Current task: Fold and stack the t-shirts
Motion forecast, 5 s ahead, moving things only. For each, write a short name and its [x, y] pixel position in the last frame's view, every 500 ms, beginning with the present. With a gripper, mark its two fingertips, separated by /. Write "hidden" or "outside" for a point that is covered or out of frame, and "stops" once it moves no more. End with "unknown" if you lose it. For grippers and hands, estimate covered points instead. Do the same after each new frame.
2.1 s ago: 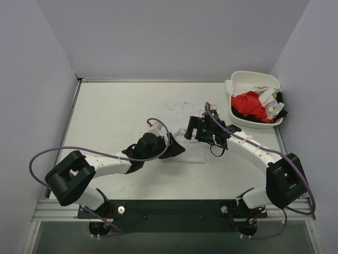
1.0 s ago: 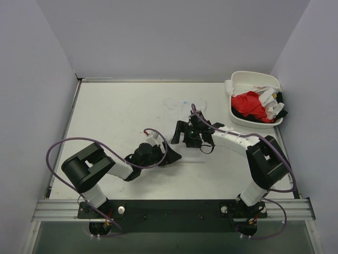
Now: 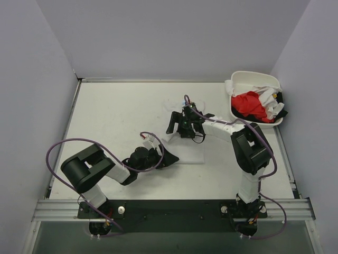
robot's left gripper: [170, 160]/[179, 158] [171, 160]/[179, 159] [171, 161]/[179, 159] [171, 162]/[179, 160] [170, 162]/[179, 160] [169, 163]/[177, 161] [173, 144]/[183, 144] [155, 160]/[167, 158] [150, 171]/[162, 168] [158, 165]/[168, 162] [162, 163]/[163, 162]
robot's right gripper: [168, 132]/[182, 136] [168, 119]/[182, 122] [166, 127]/[181, 129] [163, 137]/[179, 139] [155, 134]/[170, 137] [151, 123]/[166, 126] [180, 102]/[197, 105] [200, 148]/[216, 152] [199, 159]/[215, 163] [197, 161]/[213, 165] [196, 162]/[211, 166]

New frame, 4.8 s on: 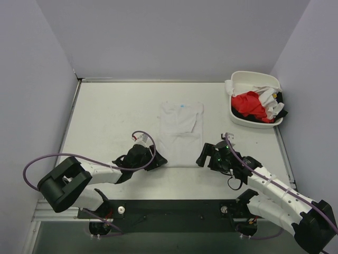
white t-shirt: [181, 135] [181, 135] [181, 135] [180, 136] [178, 145] [174, 151] [172, 146] [174, 141] [175, 133] [175, 125] [174, 122]
robot's left gripper: [160, 163]/[166, 161] [163, 162]/[163, 162] [162, 163]/[162, 163] [161, 163]/[161, 163] [158, 172]/[158, 172] [153, 184]/[153, 184] [157, 164]/[157, 164] [155, 144]/[155, 144] [161, 129]/[161, 129] [157, 122]/[157, 122] [156, 120]/[156, 120]
robot's right gripper: [197, 162]/[212, 165] [196, 162]/[210, 166] [195, 164]/[205, 167] [197, 164]/[199, 165] [195, 172]/[196, 173] [192, 181]/[193, 182] [189, 162]/[190, 162] [194, 140]/[196, 140] [189, 123]/[190, 123] [189, 118]/[190, 118] [190, 118]/[191, 119]

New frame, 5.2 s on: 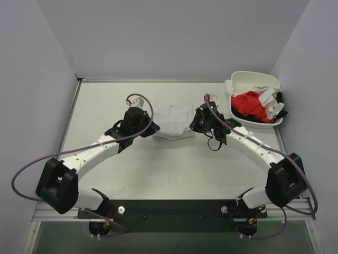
white t-shirt: [173, 121] [173, 135] [174, 143] [179, 146] [180, 144] stops
robot's left gripper: [159, 127]/[159, 127] [158, 164]/[158, 164] [158, 159]/[158, 159] [158, 142]/[158, 142] [164, 133]/[164, 133] [159, 130]/[164, 128] [156, 127]/[169, 121] [173, 138]/[184, 134] [175, 147]/[184, 145] [175, 151]/[182, 149] [174, 153]/[180, 151]
robot's right gripper: [191, 126]/[192, 126] [194, 163]/[195, 162] [194, 156]/[195, 156] [198, 137]/[199, 137] [197, 133]/[198, 133] [188, 122]/[201, 124] [188, 116]/[206, 119] [176, 113]/[191, 117] [171, 114]/[184, 122] [172, 117]/[183, 126] [166, 120]/[174, 132]

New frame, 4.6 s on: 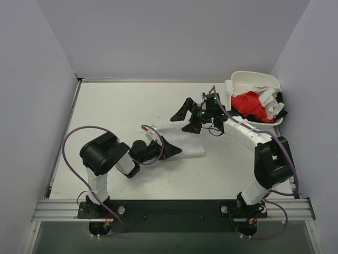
white t-shirt: [180, 141] [179, 142] [179, 144] [178, 146] [178, 148] [177, 149] [177, 149] [177, 149] [176, 148] [176, 147] [176, 145]
robot's left gripper: [175, 152]/[182, 150] [174, 153]/[180, 152] [172, 156]/[178, 154] [172, 157]/[178, 155] [178, 137]/[185, 137] [169, 135]/[179, 134] [172, 136]/[182, 134] [174, 136]/[184, 134] [169, 132]/[178, 129] [169, 128]/[177, 125] [169, 116]/[177, 116]
robot's right gripper: [171, 119]/[182, 129] [165, 121]/[173, 134] [167, 113]/[175, 125] [179, 109]/[190, 119] [182, 121]/[192, 130] [179, 131]/[188, 139] [176, 147]/[186, 154] [175, 149]/[184, 156] [176, 152]/[185, 159] [180, 157]/[190, 163] [178, 135]/[190, 138]

